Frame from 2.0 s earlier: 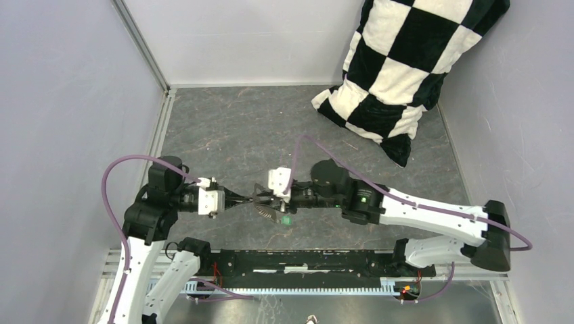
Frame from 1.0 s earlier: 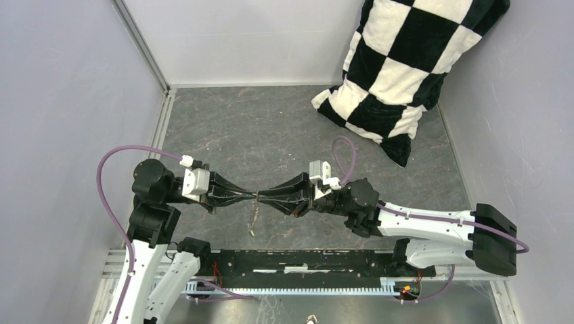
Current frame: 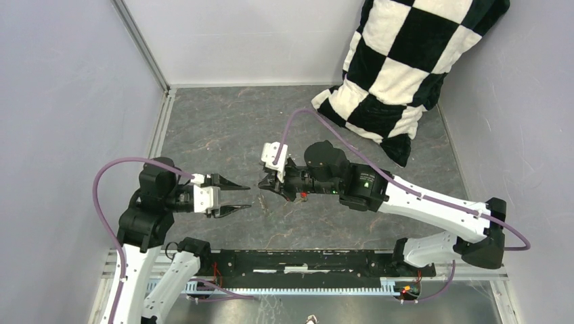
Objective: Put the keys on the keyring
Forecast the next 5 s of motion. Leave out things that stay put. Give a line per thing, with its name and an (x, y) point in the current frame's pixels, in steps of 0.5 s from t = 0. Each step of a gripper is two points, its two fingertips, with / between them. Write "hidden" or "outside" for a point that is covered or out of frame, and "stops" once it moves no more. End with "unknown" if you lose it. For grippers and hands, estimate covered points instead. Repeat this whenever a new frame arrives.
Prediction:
large metal keyring: (262, 197) (259, 210) (268, 210) (266, 207) (263, 207) (263, 208) (265, 205) (263, 207) (257, 210) (255, 214) (257, 217)
key with green tag: (265, 214) (247, 236) (264, 232) (259, 230) (255, 236) (256, 236) (268, 224) (270, 232) (266, 241) (262, 243) (258, 243)
robot's left gripper: (250, 189)/(251, 204) (252, 193)/(253, 202) (253, 195)/(253, 202) (254, 198)/(254, 203) (254, 202)/(254, 206) (254, 204)/(254, 204) (256, 195)/(255, 202) (255, 196)/(255, 202) (255, 197)/(255, 200) (253, 193)/(253, 202) (250, 200)/(249, 208)
robot's right gripper: (259, 185)/(259, 185) (255, 193)/(255, 193) (259, 199)/(259, 199) (262, 201)/(262, 201) (259, 195)/(259, 195) (261, 195)/(261, 195) (262, 196)/(262, 196) (258, 197)/(258, 197) (258, 200)/(258, 200) (253, 195)/(253, 195) (253, 201)/(253, 201)

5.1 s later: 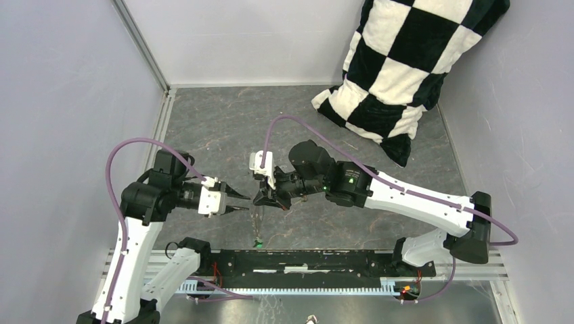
large metal keyring: (257, 218) (260, 212) (261, 206) (261, 202) (260, 204) (258, 206) (264, 205) (264, 212) (264, 212) (266, 209) (266, 207)
key with green tag: (257, 243) (262, 238) (262, 231) (262, 226) (261, 227) (261, 228) (267, 226) (267, 234) (267, 235) (268, 231) (271, 231)
robot's left gripper: (250, 200)/(249, 208) (250, 203)/(250, 207) (252, 204)/(252, 204) (257, 194)/(257, 194) (256, 194)/(256, 194) (256, 196)/(256, 196) (256, 188)/(255, 205) (257, 193)/(256, 203) (258, 200)/(258, 202) (261, 204)/(261, 204) (259, 205)/(259, 205)
robot's right gripper: (254, 202)/(254, 202) (248, 202)/(248, 202) (248, 206)/(248, 197) (268, 202)/(269, 189) (261, 195)/(260, 190) (259, 194)/(259, 194) (266, 187)/(266, 187) (264, 197)/(264, 197) (258, 199)/(258, 199) (271, 208)/(272, 196) (275, 205)/(276, 191)

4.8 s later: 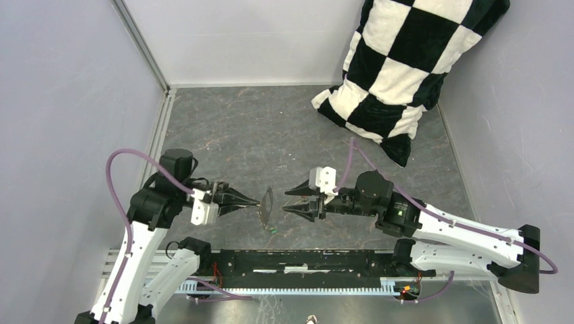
key with green tag: (272, 230) (269, 232) (267, 234) (265, 237) (265, 237) (271, 235) (275, 234) (268, 238) (260, 242) (261, 239) (263, 236)
robot's right gripper: (282, 207)/(284, 193) (267, 211)/(267, 199) (258, 207)/(258, 199) (257, 203)/(257, 199) (261, 203)/(261, 203) (263, 206)/(263, 206) (262, 204)/(262, 204) (259, 205)/(259, 205) (257, 205)/(257, 205) (259, 213)/(259, 205) (292, 194)/(297, 181)

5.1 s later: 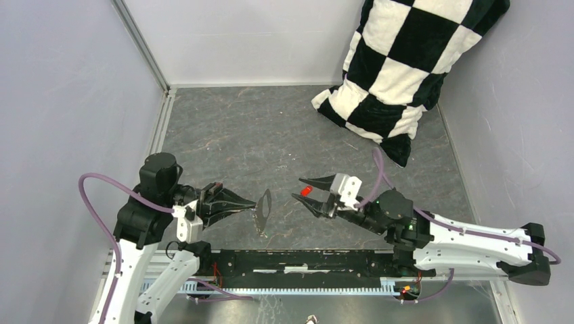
key with green tag: (261, 235) (261, 244) (261, 252) (259, 248) (263, 237) (259, 251) (264, 243) (268, 237) (263, 247) stops
robot's right gripper: (292, 192)/(299, 178) (296, 194)/(304, 181) (306, 210)/(313, 201) (307, 202)/(312, 193) (305, 202)/(308, 193) (302, 206)/(304, 196) (302, 199)/(302, 196) (301, 196)/(301, 196) (298, 198)/(301, 186) (302, 198)/(303, 192) (301, 199)/(302, 191)

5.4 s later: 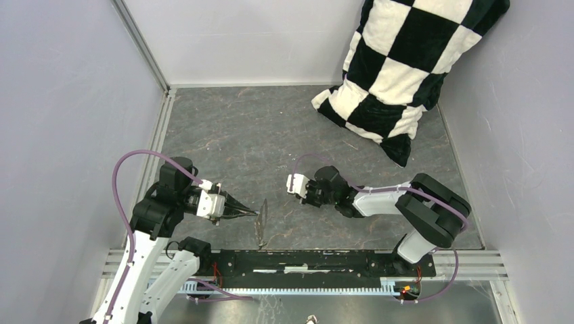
key with red tag: hidden hidden (300, 188) hidden hidden (290, 182) (283, 194) (276, 208) (270, 216) (266, 217) (263, 218)
robot's right gripper: (300, 195)/(300, 194) (298, 194)/(298, 194) (295, 192)/(298, 182) (297, 194)/(298, 188) (296, 191)/(297, 190) (292, 180)/(292, 180) (292, 191)/(292, 191) (279, 205)/(279, 205) (273, 219)/(273, 219) (269, 219)/(269, 219) (268, 221)/(268, 221)

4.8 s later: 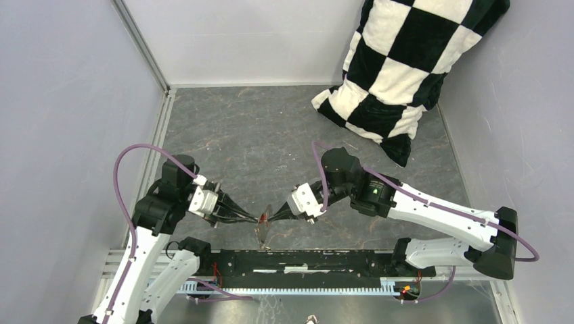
large metal keyring: (264, 225) (261, 227) (261, 227) (262, 227) (261, 227) (260, 227) (261, 227) (260, 228) (261, 225) (262, 210) (254, 191)
key with green tag: (263, 247) (260, 248) (260, 248) (260, 249) (258, 248) (259, 248) (260, 249) (261, 249) (261, 247) (264, 232) (259, 209)
key with red tag: (264, 218) (263, 218) (262, 219) (261, 222) (260, 222) (260, 221) (262, 225) (269, 245) (268, 261) stops
robot's left gripper: (258, 220)/(258, 220) (257, 222)/(257, 222) (257, 222)/(257, 222) (257, 222)/(257, 222) (257, 222)/(257, 222) (257, 222)/(257, 222) (257, 222)/(257, 222) (257, 222)/(257, 222) (257, 221)/(257, 221) (257, 198)/(257, 198) (248, 181)/(248, 181)
robot's right gripper: (268, 221)/(268, 221) (266, 217)/(266, 217) (264, 218)/(264, 218) (264, 220)/(264, 220) (262, 221)/(262, 221) (263, 222)/(263, 222) (263, 221)/(263, 221) (260, 220)/(260, 220) (259, 216)/(259, 216) (297, 239)/(295, 209) (285, 247)/(277, 231)

